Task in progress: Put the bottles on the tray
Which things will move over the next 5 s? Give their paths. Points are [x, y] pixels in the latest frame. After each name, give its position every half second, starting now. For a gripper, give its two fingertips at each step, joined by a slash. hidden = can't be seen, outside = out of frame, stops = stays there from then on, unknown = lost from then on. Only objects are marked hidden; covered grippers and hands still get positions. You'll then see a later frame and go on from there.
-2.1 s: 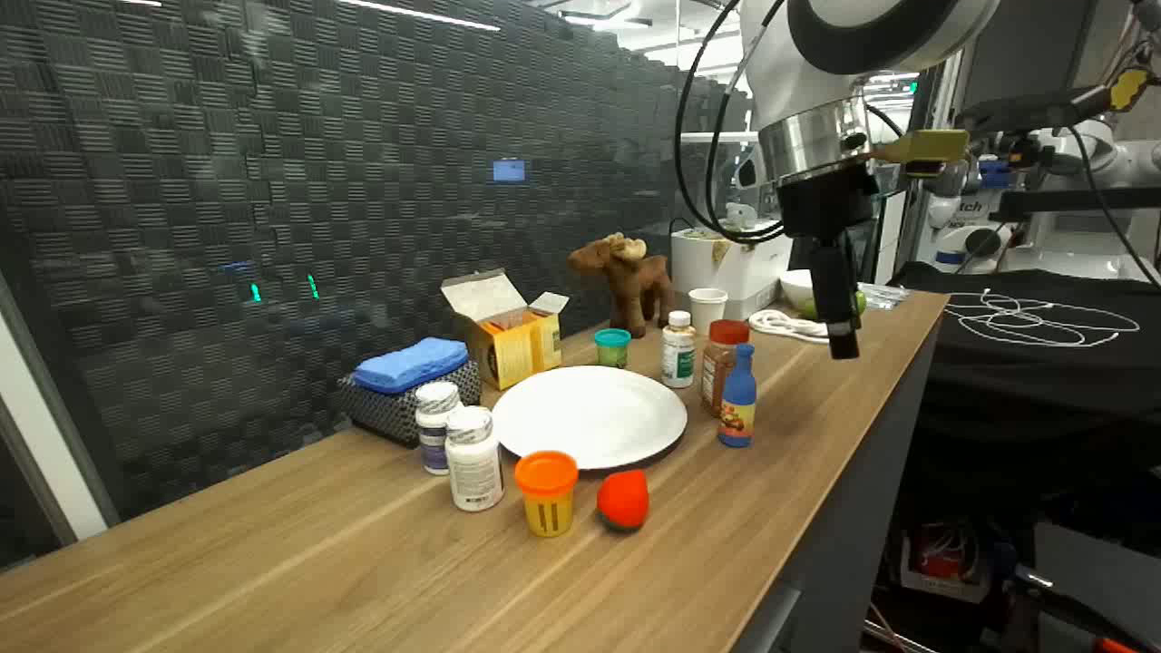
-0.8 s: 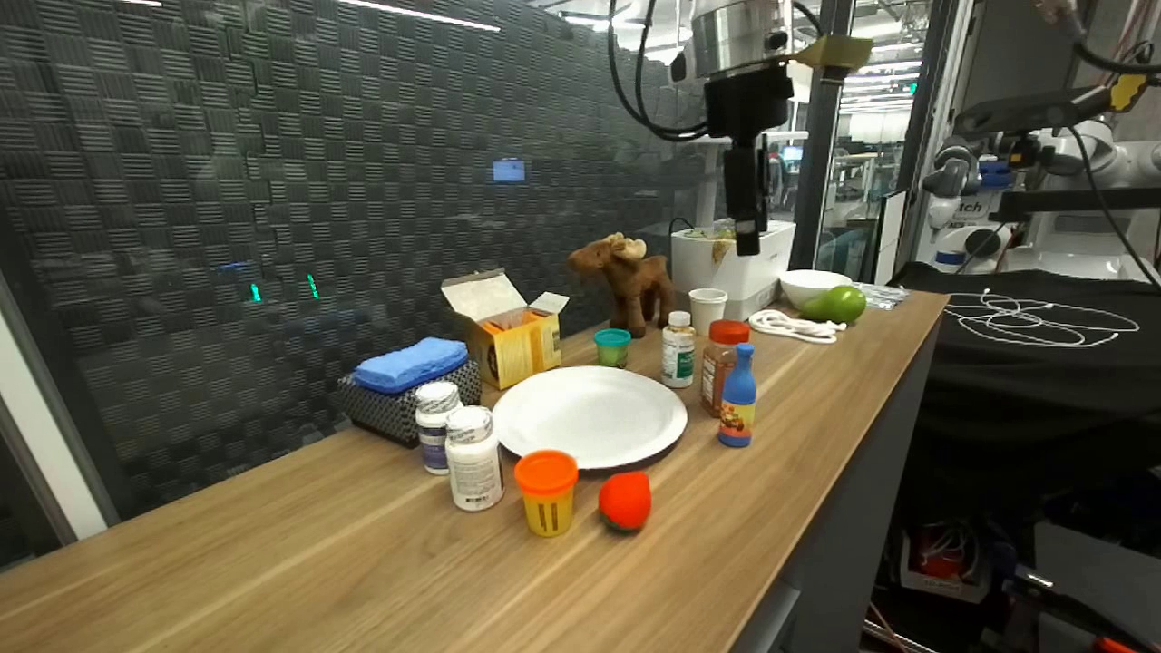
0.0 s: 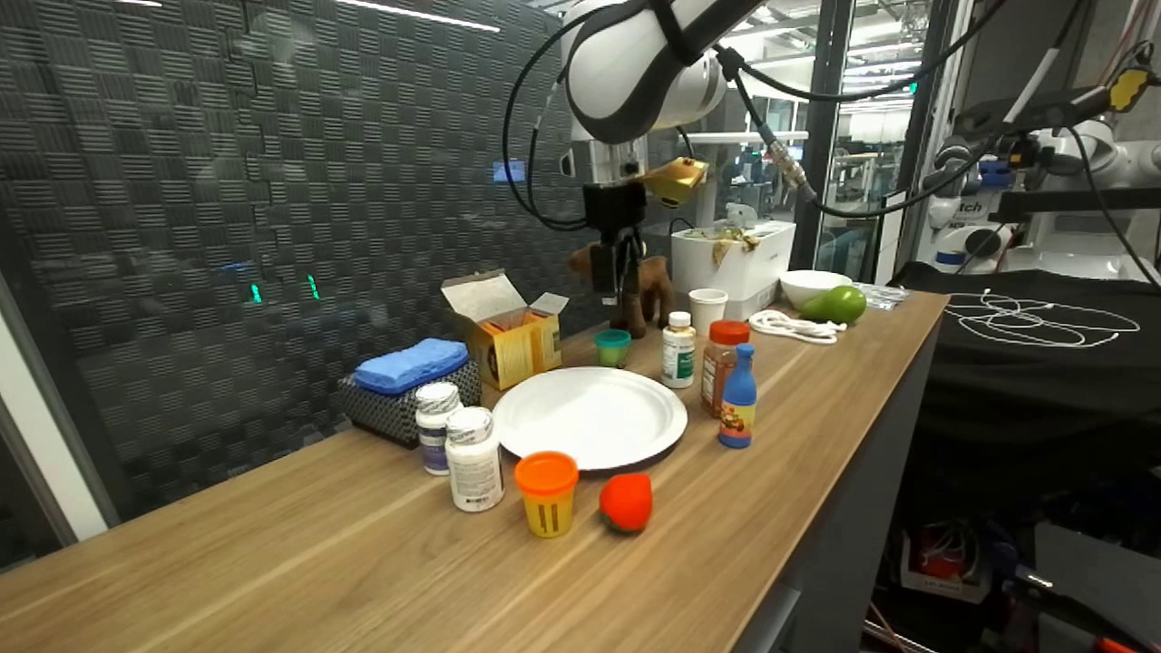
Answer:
green tub with teal lid: [613, 348] [613, 348] [613, 348] [609, 335] [596, 350] [578, 382] [564, 377] [552, 374] [556, 379] stops
gripper: [633, 295]/[617, 321] [627, 323]/[607, 346] [623, 342]/[604, 362] [616, 332]/[603, 345] [596, 320]/[582, 338] [577, 378]/[565, 398] [560, 373]/[547, 393] [550, 369]/[535, 388] [557, 374]/[537, 397] [556, 341]/[526, 372] [622, 284]/[590, 308]

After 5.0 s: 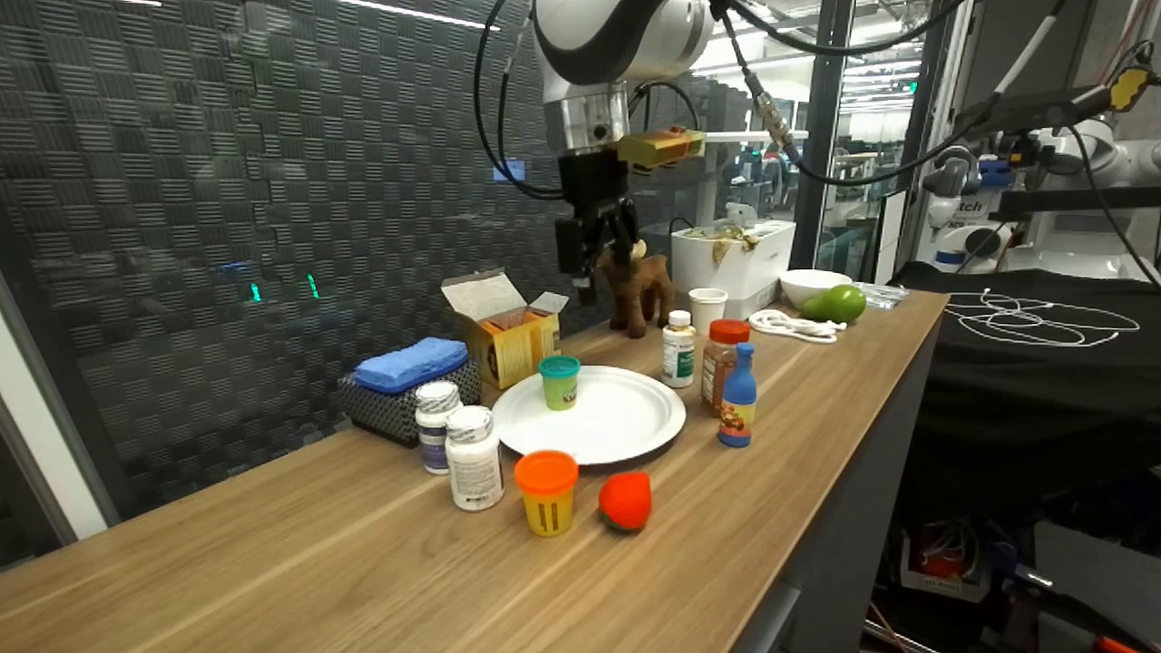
white bottle with green label: [677, 350] [677, 350] [677, 350] [677, 350] [677, 350] [679, 350] [682, 345] [664, 335] [629, 332] [610, 362] [588, 370]
gripper: [622, 284]/[590, 308] [681, 295]/[644, 314] [705, 313]/[664, 333] [685, 310]/[643, 328] [692, 314]/[648, 331] [686, 318]/[667, 325] [690, 318]/[674, 324] [667, 299]/[653, 305] [631, 298]/[616, 305] [610, 329]/[596, 337] [586, 335]/[572, 343]

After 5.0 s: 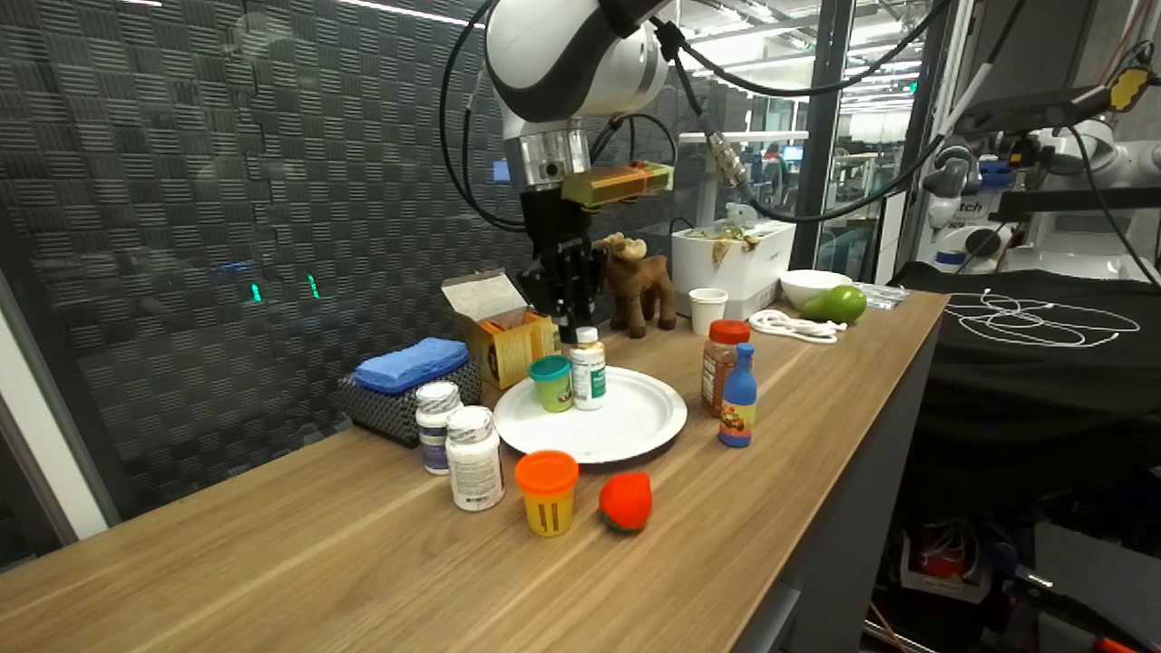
white bottle with purple label: [441, 428] [441, 428] [441, 428] [441, 428] [441, 428] [441, 428] [441, 428] [441, 428] [442, 427] [444, 423] [438, 391]
gripper: [586, 335]/[572, 343] [582, 335]/[569, 344] [585, 331]/[573, 340] [594, 318]/[571, 335] [591, 269]/[549, 294] [539, 293]/[492, 320] [494, 340]/[441, 374] [474, 351]/[419, 385] [472, 375]/[418, 410] [458, 383]/[426, 404] [449, 355]/[422, 370]

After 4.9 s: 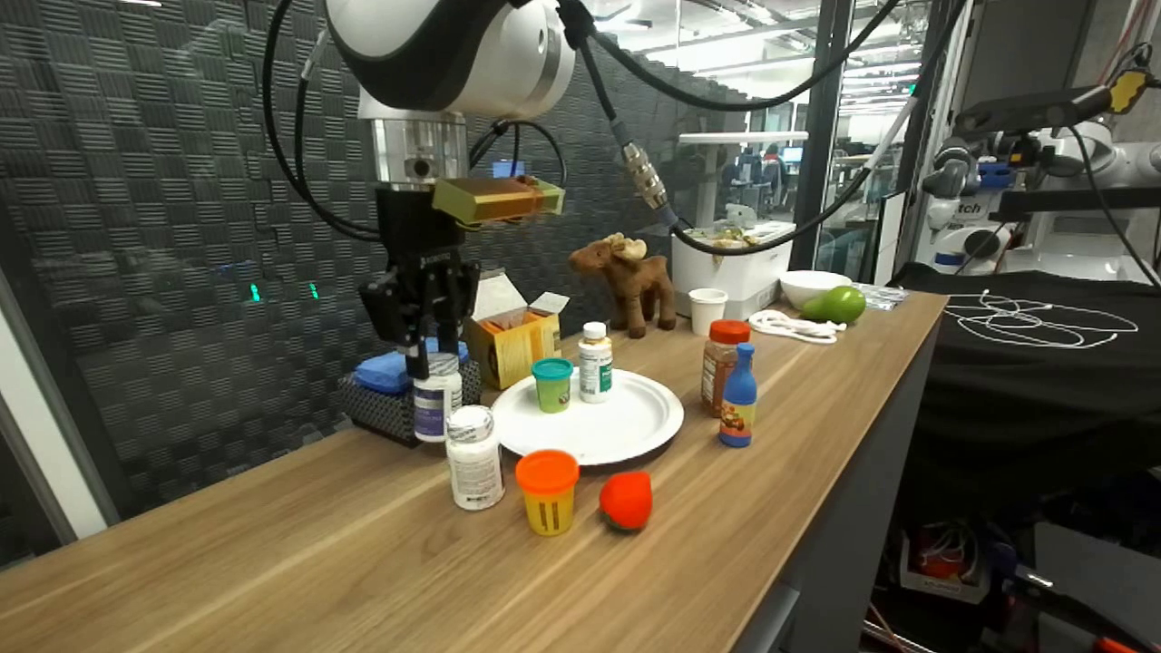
white bottle with purple label: [437, 397] [464, 385] [498, 385] [530, 385] [538, 391] stops
gripper: [448, 361]/[421, 376] [478, 328]/[452, 343] [524, 342]/[501, 359] [538, 349]/[516, 367] [546, 360]/[524, 378] [546, 346]/[509, 376] [510, 302]/[455, 340] [489, 338]/[429, 383] [503, 386]/[448, 437] [501, 402]/[459, 444] [498, 430]/[486, 443]

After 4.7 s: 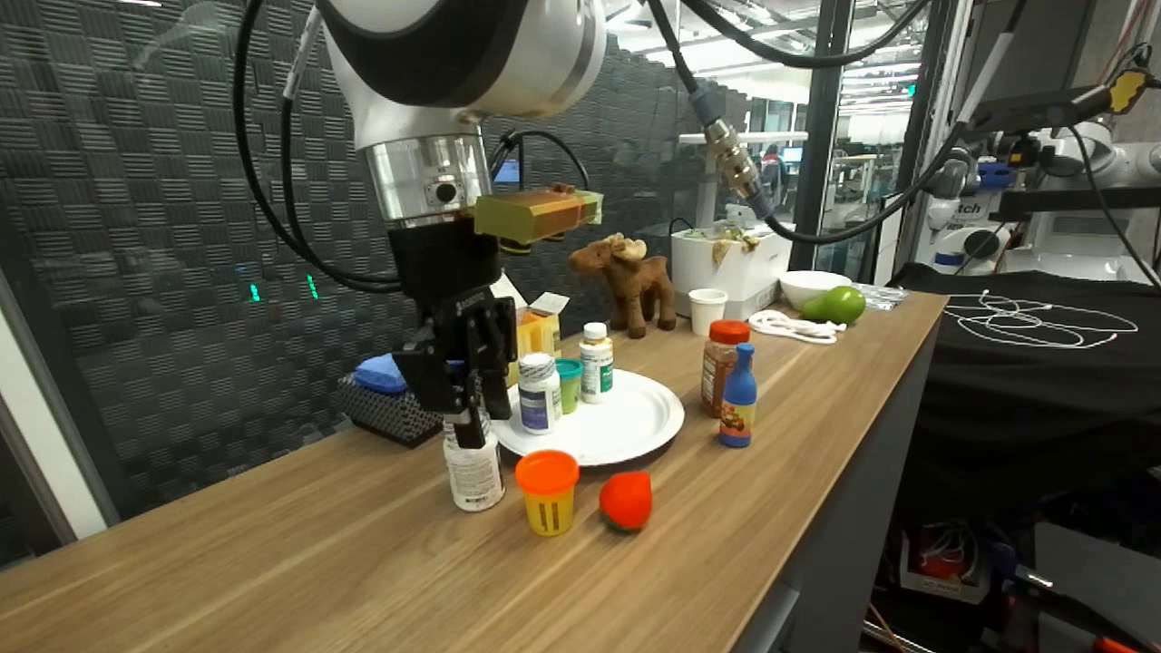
white bottle with purple label: [473, 459] [468, 462] [463, 465] [458, 467] [454, 469] [466, 447] [496, 397] [542, 382] [575, 400] [581, 415] [579, 419]
gripper: [500, 417]/[473, 446] [496, 435]/[491, 440] [505, 418]/[475, 453] [490, 408]/[447, 459] [458, 427]/[428, 465] [440, 421]/[419, 446] [475, 356]/[455, 379] [542, 346]/[524, 368] [576, 367]/[560, 388] [580, 387]/[560, 406] [578, 387]/[555, 409]

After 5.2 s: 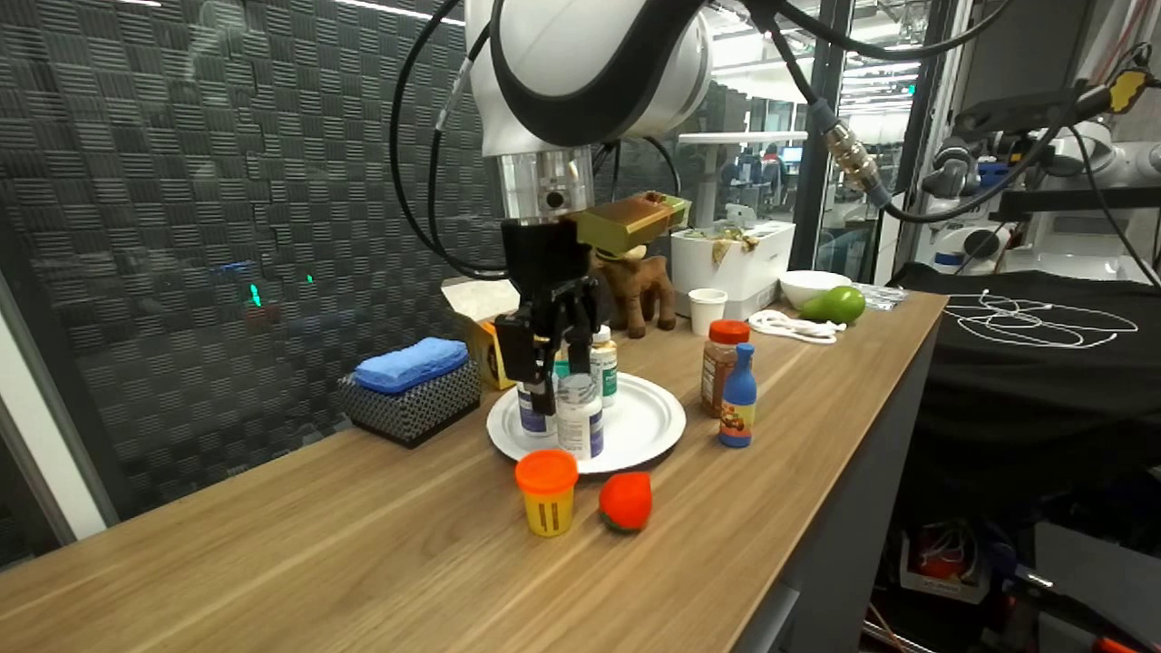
yellow tub with orange lid: [548, 493] [548, 493] [548, 493] [548, 493] [543, 487] [531, 471] [527, 434] [545, 338] [569, 279] [608, 319] [646, 359]
gripper: [579, 382]/[547, 412] [554, 364]/[507, 407] [544, 388]/[497, 441] [575, 426]/[538, 489] [580, 454]/[551, 521] [558, 469]/[538, 511] [528, 403]/[505, 433] [531, 246]/[502, 260] [590, 270]/[562, 286] [638, 303]/[612, 320] [665, 344]/[640, 362]

